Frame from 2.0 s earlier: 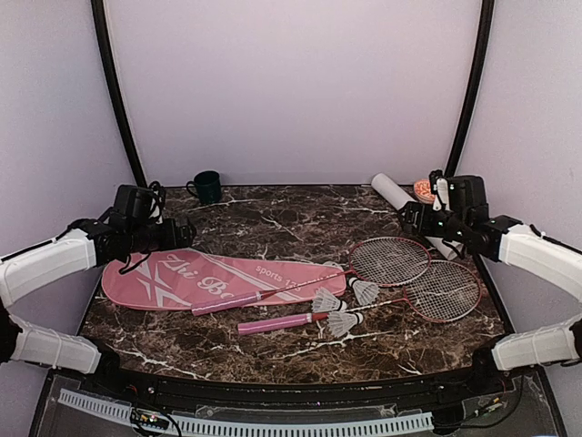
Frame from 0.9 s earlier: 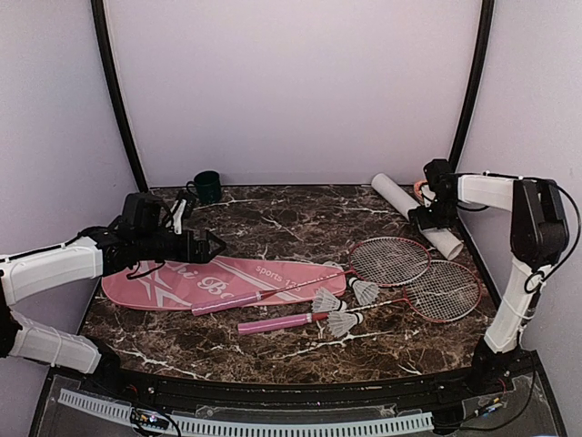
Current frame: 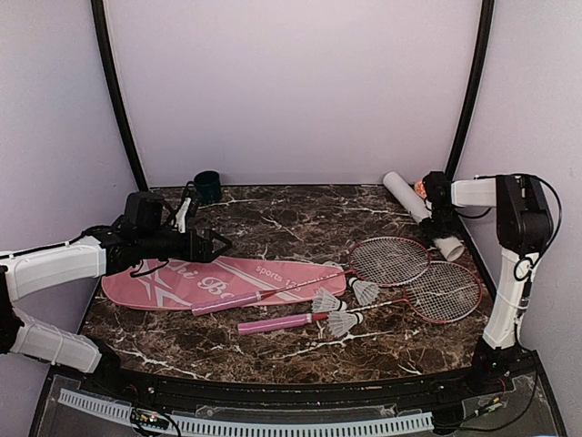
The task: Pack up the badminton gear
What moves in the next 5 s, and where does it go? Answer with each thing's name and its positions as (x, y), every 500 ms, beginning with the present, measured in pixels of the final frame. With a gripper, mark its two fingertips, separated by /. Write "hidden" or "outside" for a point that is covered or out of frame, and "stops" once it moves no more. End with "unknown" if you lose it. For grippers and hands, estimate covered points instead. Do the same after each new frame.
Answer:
white shuttlecock tube: (423, 216) (399, 216) (405, 185) (355, 156) (310, 133) (286, 135) (270, 154) (271, 160) (273, 168) (264, 191) (238, 235)
clear plastic tube lid: (390, 178) (361, 178) (370, 148) (313, 89) (264, 37) (240, 19) (223, 39) (227, 43) (240, 47) (256, 77) (277, 151)
left gripper: (233, 244)/(228, 239) (233, 242)/(228, 238) (227, 234)/(222, 229) (236, 218)/(225, 210) (254, 205)/(238, 195) (287, 199)/(269, 188) (295, 196)/(266, 184) (302, 206)/(273, 195) (304, 214)/(278, 206) (287, 239)/(267, 222) (241, 279)/(226, 226)
right gripper: (426, 236)/(447, 228) (404, 238)/(425, 228) (409, 206)/(429, 196) (367, 195)/(385, 187) (329, 190)/(347, 182) (310, 208)/(330, 196) (294, 227)/(317, 220) (292, 236)/(318, 226) (293, 245)/(314, 220) (309, 235)/(316, 209) (353, 198)/(376, 174)

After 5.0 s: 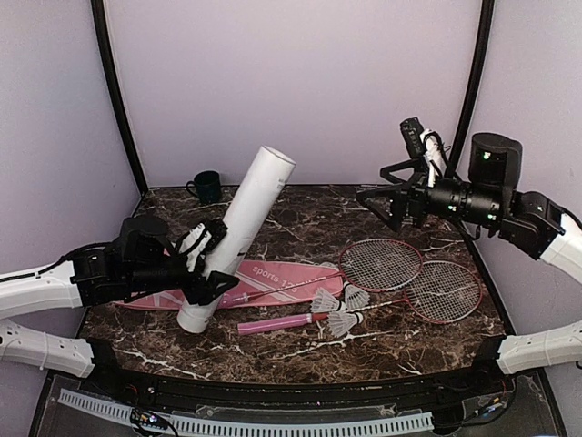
white shuttlecock tube: (236, 239) (226, 253) (226, 258) (226, 269) (227, 271) (230, 275) (220, 264) (211, 253) (205, 249) stops
clear plastic tube lid: (278, 156) (288, 186) (301, 213) (304, 232) (307, 240) (314, 246) (328, 244) (342, 243) (356, 251) (362, 257) (365, 257)
left gripper: (238, 281)/(223, 226) (217, 294)/(216, 240) (209, 294)/(216, 250) (209, 304)/(218, 263) (208, 306)/(219, 268) (211, 306)/(223, 270) (206, 297)/(214, 258) (200, 287)/(206, 247) (197, 283)/(202, 243) stops
right gripper: (356, 196)/(380, 171) (335, 222)/(347, 198) (321, 225)/(326, 212) (300, 243)/(301, 233) (297, 243)/(300, 239) (308, 250)/(311, 246) (323, 251)/(323, 246) (337, 251)/(336, 247) (356, 261)/(352, 256) (356, 266)/(350, 258) (353, 249)/(340, 240)

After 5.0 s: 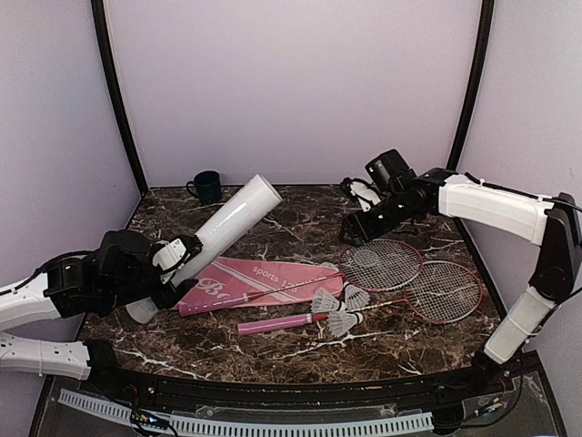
white shuttlecock tube: (204, 248) (202, 246) (204, 248) (206, 249) (207, 250) (209, 252) (220, 263) (231, 274) (237, 280) (238, 282) (240, 285)
white shuttlecock: (355, 296) (355, 296) (355, 296) (354, 296) (352, 296) (347, 293) (348, 277) (349, 260) (339, 253) (320, 256) hidden
left gripper: (197, 281)/(200, 242) (196, 280)/(196, 241) (199, 282)/(197, 243) (200, 283)/(198, 243) (202, 285)/(200, 245) (203, 288)/(202, 247) (203, 299)/(206, 259) (204, 309)/(210, 271) (205, 316)/(213, 278) (207, 318)/(215, 279) (207, 320)/(217, 281)
right gripper: (354, 246)/(341, 237) (347, 291)/(331, 282) (363, 299)/(352, 288) (366, 303)/(357, 292) (359, 299)/(352, 290) (357, 294)/(353, 287) (361, 274)/(359, 266) (365, 255)/(366, 246) (355, 251)/(358, 235) (330, 263)/(334, 234) (321, 268)/(319, 240)

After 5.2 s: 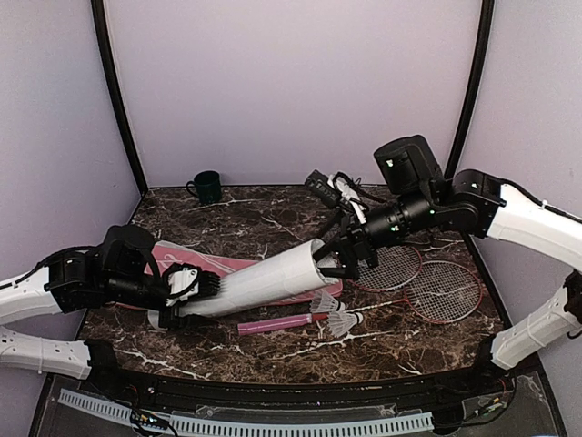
white shuttlecock tube: (241, 286) (239, 288) (238, 285) (237, 279) (234, 274) stops
white shuttlecock: (344, 322) (344, 322) (344, 322) (344, 322) (344, 322) (344, 322) (344, 322) (354, 274) (364, 224) (346, 215) (320, 231)
left gripper: (207, 320)/(218, 282) (206, 322)/(217, 285) (204, 322)/(214, 284) (203, 319)/(209, 280) (203, 316)/(205, 277) (205, 316)/(207, 275) (207, 315)/(208, 274) (210, 316)/(208, 275) (214, 317)/(208, 276) (218, 316)/(209, 276) (219, 317)/(209, 276)
right gripper: (317, 269)/(314, 242) (312, 268)/(303, 243) (330, 247)/(328, 225) (362, 234)/(372, 216) (351, 291)/(350, 279) (345, 326)/(332, 316) (344, 331)/(333, 321) (359, 275)/(354, 267) (375, 216)/(376, 210) (359, 203)/(362, 198) (332, 219)/(334, 212)

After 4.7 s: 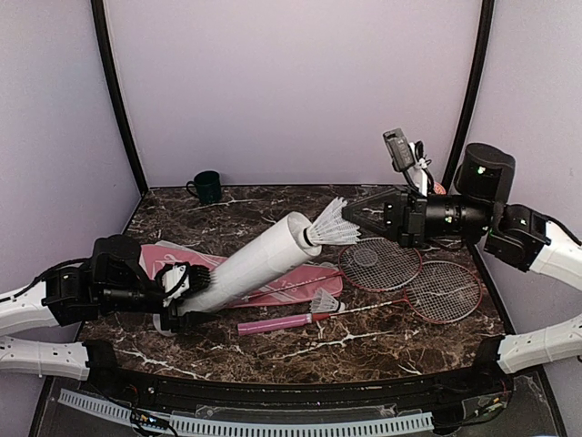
white shuttlecock tube: (237, 272) (237, 272) (238, 275) (240, 283) (241, 288) (241, 286) (240, 284) (237, 276) (234, 270) stops
white shuttlecock: (331, 227) (311, 235) (299, 243) hidden hidden hidden hidden hidden hidden hidden hidden
left gripper: (219, 316)/(209, 276) (220, 318)/(210, 276) (221, 321)/(212, 279) (224, 330)/(215, 285) (223, 335)/(216, 289) (220, 332)/(214, 287) (217, 329)/(213, 285) (216, 322)/(207, 281) (215, 317)/(202, 277) stops
right gripper: (342, 214)/(345, 208) (323, 223)/(324, 215) (310, 240)/(316, 224) (307, 258)/(315, 235) (315, 256)/(323, 232) (331, 242)/(343, 218) (347, 227)/(362, 205) (345, 253)/(348, 238) (332, 299)/(321, 290) (320, 304)/(309, 293) (335, 303)/(327, 296)

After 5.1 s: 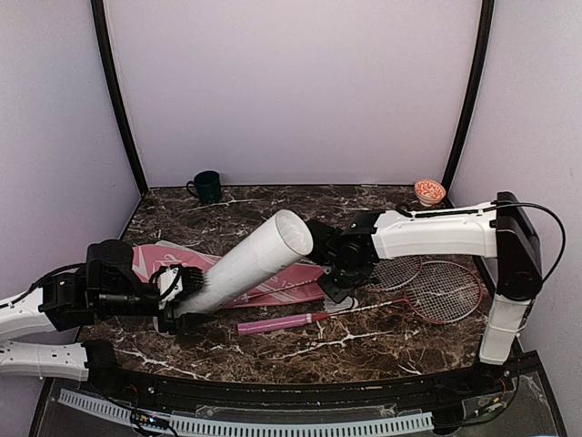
white shuttlecock tube: (234, 270) (235, 271) (235, 271) (239, 276) (244, 288) (244, 290) (244, 290) (244, 291) (244, 297) (245, 301) (245, 294)
white shuttlecock: (339, 302) (346, 297) (354, 285) (377, 212) (358, 221) (343, 264) (325, 263) (310, 266) hidden hidden hidden
left gripper: (216, 317)/(202, 277) (217, 317)/(204, 278) (217, 318)/(204, 278) (217, 324)/(207, 282) (225, 334)/(217, 291) (225, 335)/(219, 292) stops
right gripper: (337, 303)/(330, 296) (351, 302)/(345, 295) (366, 294)/(360, 287) (387, 209)/(389, 203) (369, 216)/(371, 210) (349, 253)/(352, 247) (332, 253)/(334, 246) (320, 267)/(326, 239) (313, 274)/(303, 254) (309, 281)/(290, 265) (342, 242)/(342, 222)

